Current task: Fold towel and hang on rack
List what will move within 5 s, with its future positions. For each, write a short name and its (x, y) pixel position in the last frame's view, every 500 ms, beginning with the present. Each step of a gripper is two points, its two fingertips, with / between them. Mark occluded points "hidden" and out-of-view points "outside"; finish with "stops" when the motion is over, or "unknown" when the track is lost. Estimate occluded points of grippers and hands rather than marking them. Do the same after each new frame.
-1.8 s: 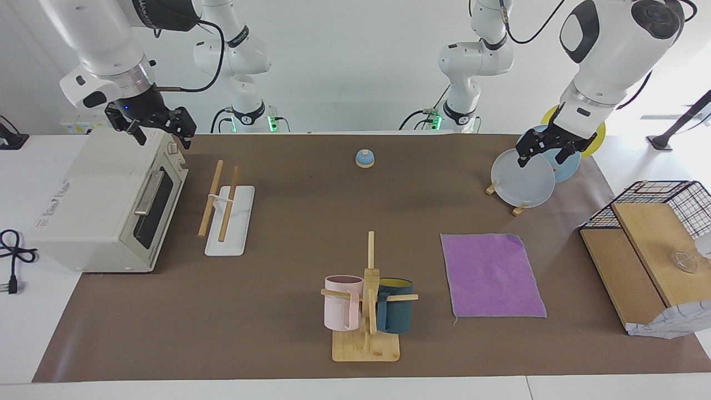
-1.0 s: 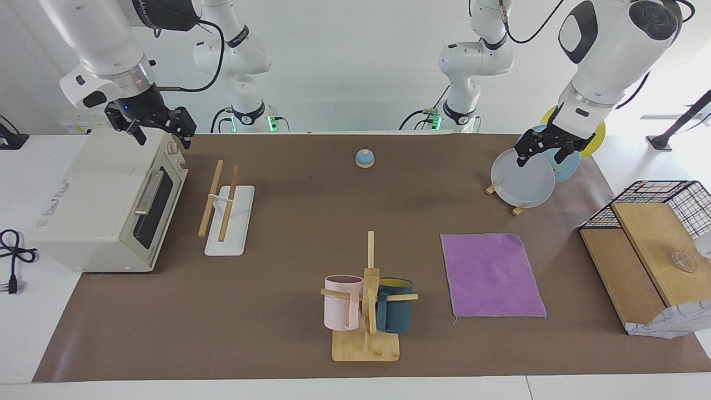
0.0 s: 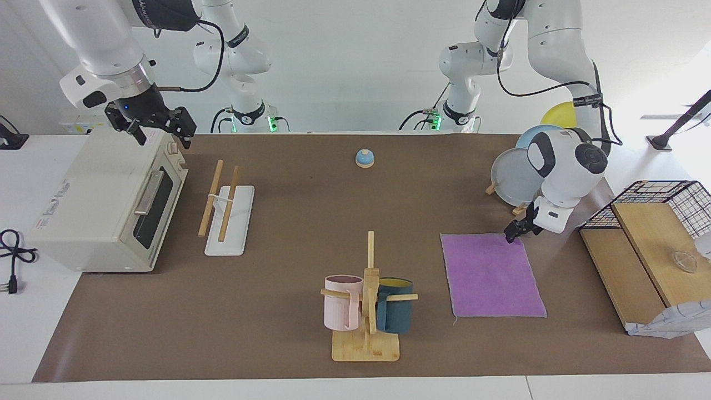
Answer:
purple and grey towel: (492, 276) (492, 276) (492, 276) (492, 276) (493, 276) (493, 277) (484, 277) (464, 272) (455, 269) stops
robot's left gripper: (511, 242)/(535, 234) (513, 246)/(532, 239) (517, 245)/(525, 241) (519, 242)/(520, 242) (525, 247)/(526, 247) (512, 245)/(512, 245) (501, 243)/(502, 243) (436, 234)/(437, 234) (440, 234)/(462, 236) (470, 244)/(496, 244) (462, 258)/(487, 258)

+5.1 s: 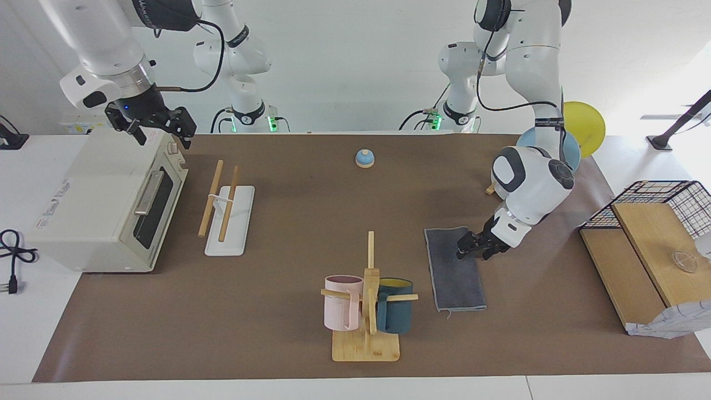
purple and grey towel: (455, 270) (455, 270) (455, 270) (455, 270) (455, 269) (458, 270) (476, 247) (459, 225) (443, 204) (413, 195) (395, 189)
robot's left gripper: (461, 258)/(485, 258) (456, 258)/(477, 258) (456, 254)/(477, 257) (459, 254)/(474, 256) (463, 254)/(465, 254) (466, 252)/(468, 252) (475, 234)/(477, 233) (468, 217)/(468, 215) (456, 196)/(456, 194) (425, 186)/(423, 184) (405, 174)/(404, 173)
robot's right gripper: (145, 142)/(186, 146) (145, 142)/(186, 146) (149, 141)/(190, 144) (172, 147)/(211, 146) (179, 147)/(217, 144) (192, 147)/(228, 144) (217, 147)/(247, 147) (234, 145)/(257, 150) (264, 139)/(270, 149) (325, 134)/(329, 150) (343, 161)/(344, 182)

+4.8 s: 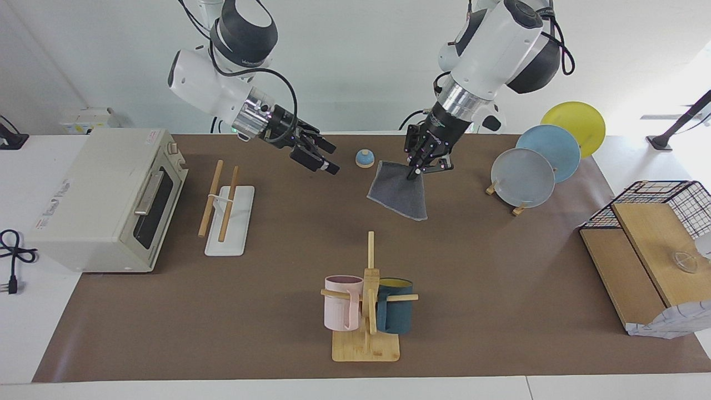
purple and grey towel: (399, 190) (389, 187) (380, 183) (382, 184) (382, 184) (378, 182) (356, 179) (313, 181) (271, 184) (242, 186) (226, 188)
robot's left gripper: (410, 179)/(409, 177) (394, 172)/(393, 170) (391, 171)/(390, 169) (391, 171)/(390, 169) (391, 171)/(390, 170) (396, 172)/(386, 162) (413, 183)/(397, 156) (486, 199)/(481, 176) (510, 193)/(528, 179) (523, 171)/(557, 166) (521, 163)/(557, 161)
robot's right gripper: (335, 152)/(337, 171) (366, 157)/(368, 178) (372, 168)/(372, 190) (386, 179)/(386, 191) (387, 184)/(387, 185) (387, 176)/(387, 177) (370, 166)/(370, 166) (314, 167)/(314, 167) (278, 173)/(279, 173) (248, 175)/(248, 175) (222, 178)/(222, 178)

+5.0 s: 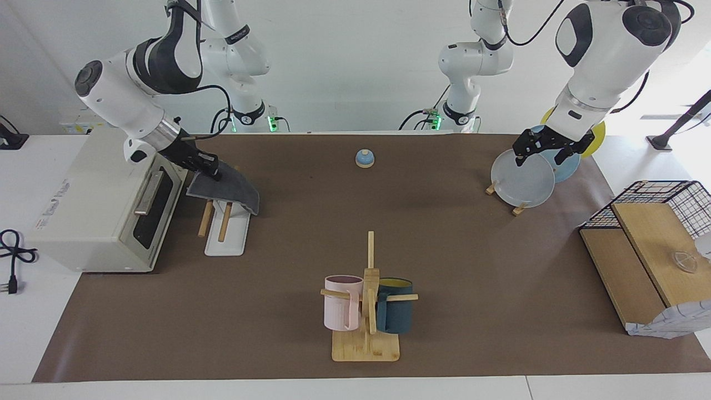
robot's right gripper: (219, 179)/(219, 179) (205, 182)/(205, 182) (197, 185)/(199, 185) (183, 184)/(205, 183) (166, 174)/(200, 172) (156, 150)/(195, 147) (154, 138)/(195, 136) (159, 134)/(201, 131) (161, 141)/(202, 140) (157, 137)/(198, 136) (155, 137)/(197, 136)

